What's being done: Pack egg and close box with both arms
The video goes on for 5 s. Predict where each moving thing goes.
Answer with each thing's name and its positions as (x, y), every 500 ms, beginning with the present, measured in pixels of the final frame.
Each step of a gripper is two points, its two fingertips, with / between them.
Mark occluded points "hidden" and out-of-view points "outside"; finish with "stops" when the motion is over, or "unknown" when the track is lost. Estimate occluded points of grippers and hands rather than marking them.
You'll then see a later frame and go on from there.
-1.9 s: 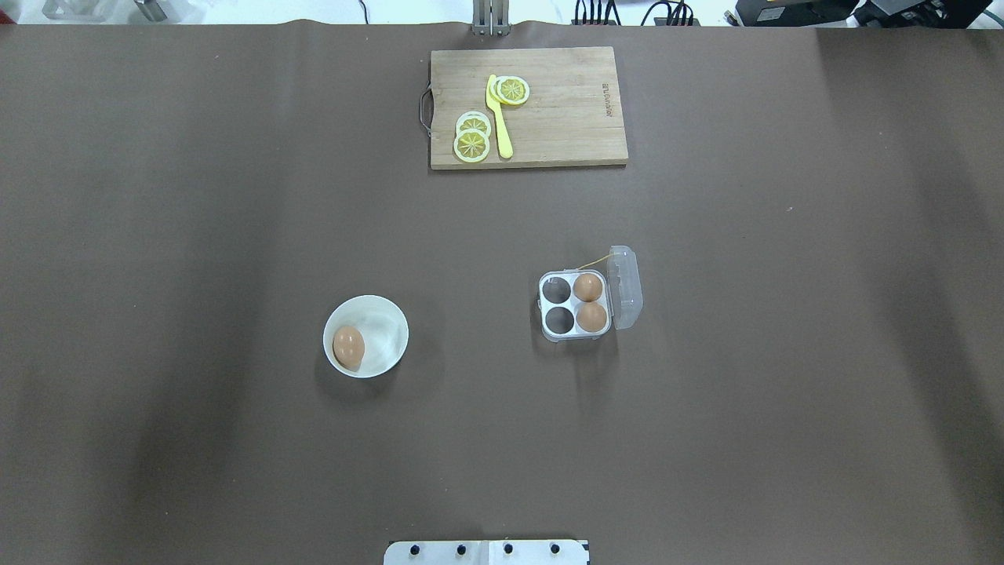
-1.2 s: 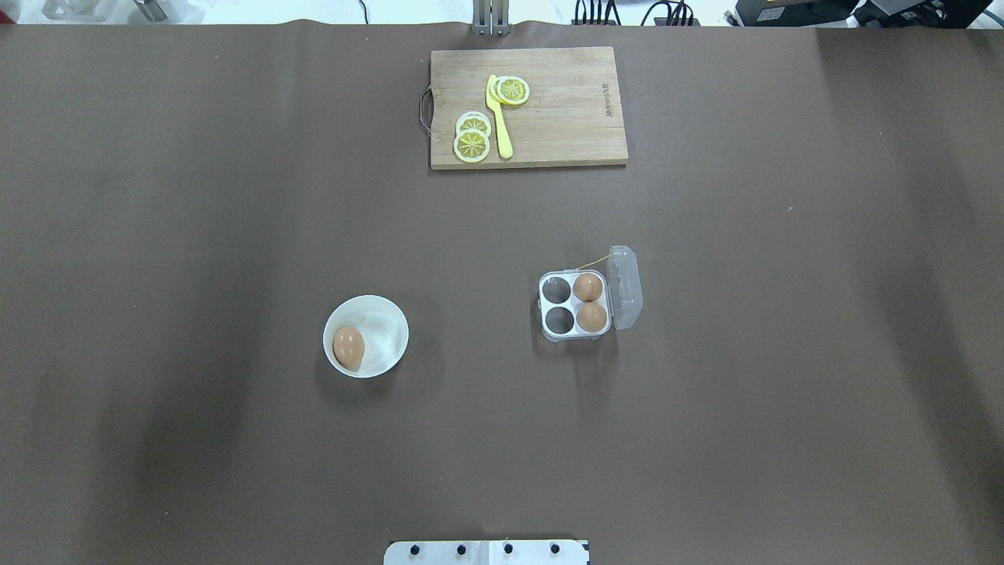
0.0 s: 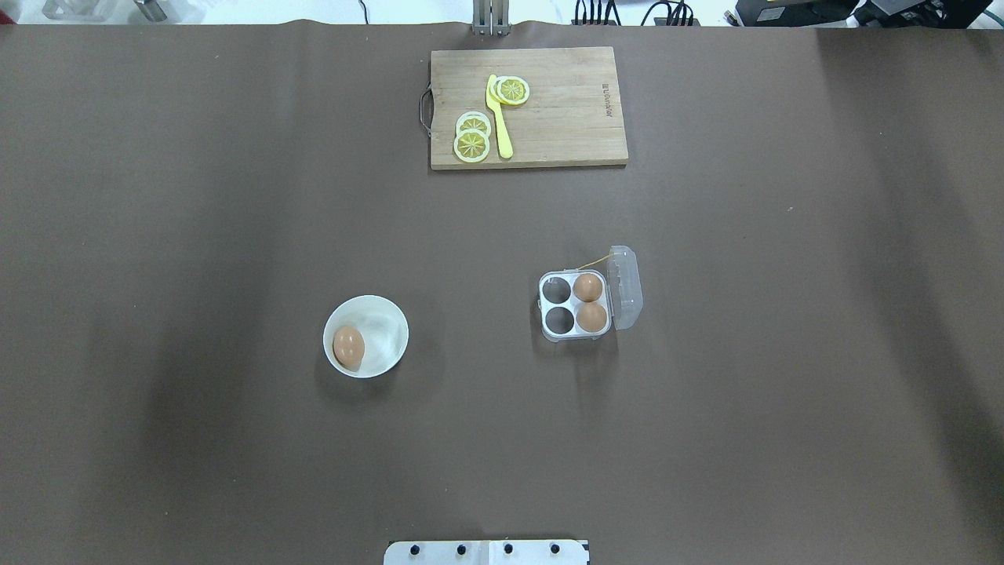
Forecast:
robot's left gripper: outside outside outside (11, 174)/(63, 178) (138, 221)/(194, 217) (263, 288)/(323, 275) (314, 324)/(377, 311) (326, 323)/(388, 319) (327, 325)/(386, 330) (335, 334)/(392, 339) (336, 339)/(392, 341)
robot's right gripper: outside outside (946, 181)/(1001, 163) (844, 167)/(902, 155) (767, 176)/(829, 168) (725, 194)/(788, 188) (715, 203)/(777, 196) stops

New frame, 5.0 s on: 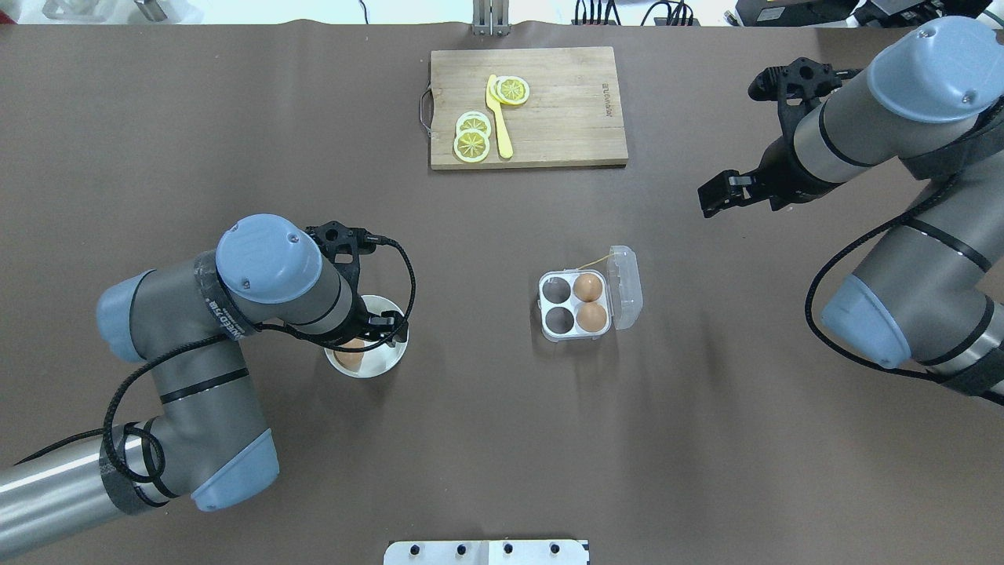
brown egg: (348, 347) (353, 351) (363, 350) (370, 344) (379, 327) (415, 301) (459, 277) (500, 284) (541, 294) (565, 302) (566, 306)
robot's left gripper: (336, 338)/(392, 341) (340, 341)/(393, 342) (351, 343)/(390, 343) (362, 346)/(390, 345) (368, 320)/(397, 319) (401, 291)/(430, 291) (450, 268)/(476, 276) (516, 268)/(538, 282) (557, 275)/(578, 292) (561, 294)/(581, 313) (561, 295)/(580, 314)

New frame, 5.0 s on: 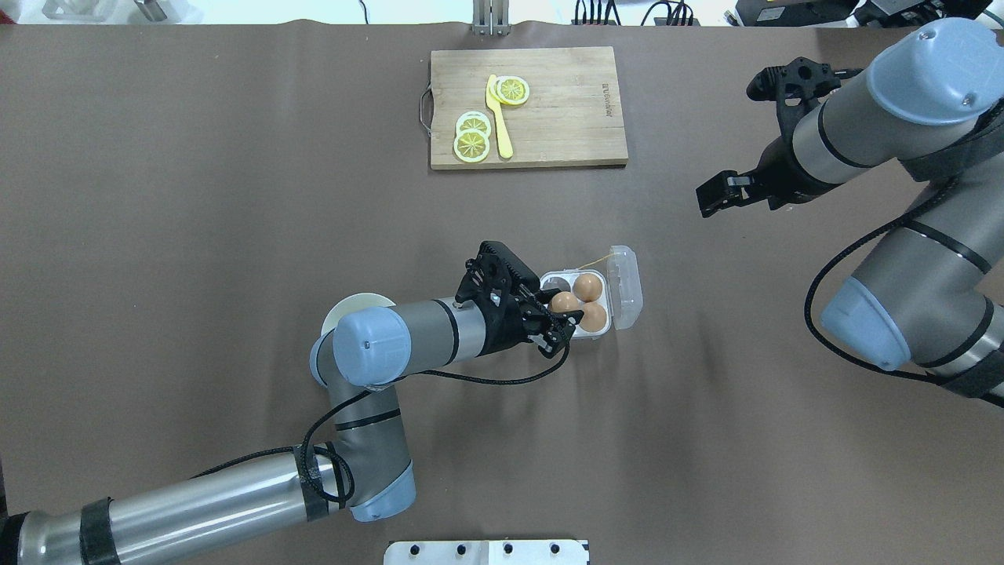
robot's left gripper: (560, 296)/(580, 314) (563, 292)/(583, 310) (563, 290)/(586, 311) (563, 283)/(592, 309) (553, 251)/(581, 269) (488, 202)/(523, 219) (327, 150)/(356, 157) (151, 126)/(172, 123) outside/(19, 120) outside outside
robot's right gripper: (709, 207)/(771, 200) (709, 207)/(771, 200) (709, 207)/(771, 200) (709, 207)/(771, 200) (707, 208)/(769, 201) (702, 214)/(763, 207) (695, 238)/(735, 234) (698, 257)/(698, 257) (681, 268)/(681, 268) (628, 288)/(628, 288) (569, 298)/(569, 298)

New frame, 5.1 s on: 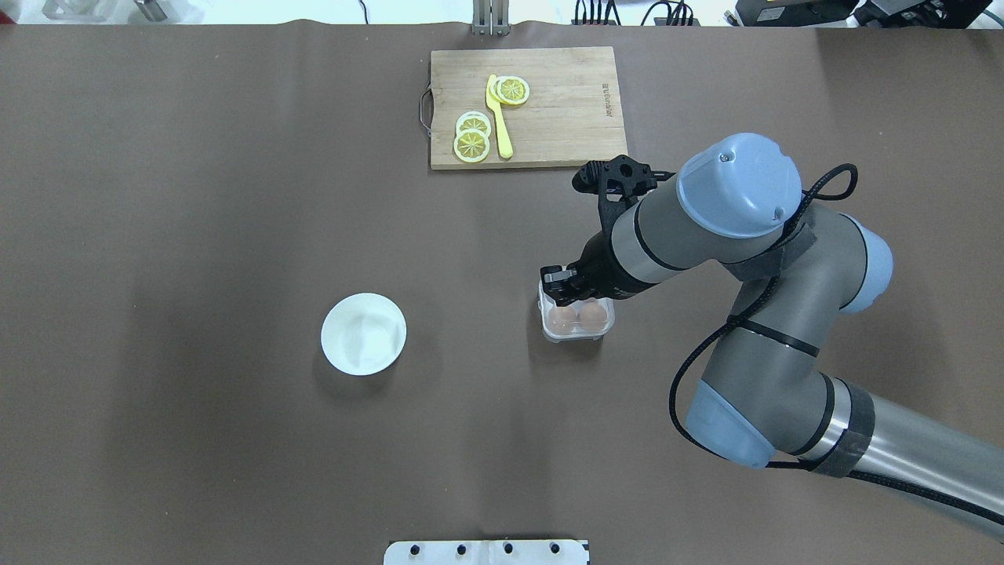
robot's right gripper: (566, 293)/(566, 293) (598, 238)/(614, 238) (683, 158)/(747, 159) (856, 97)/(922, 90) outside outside outside stops

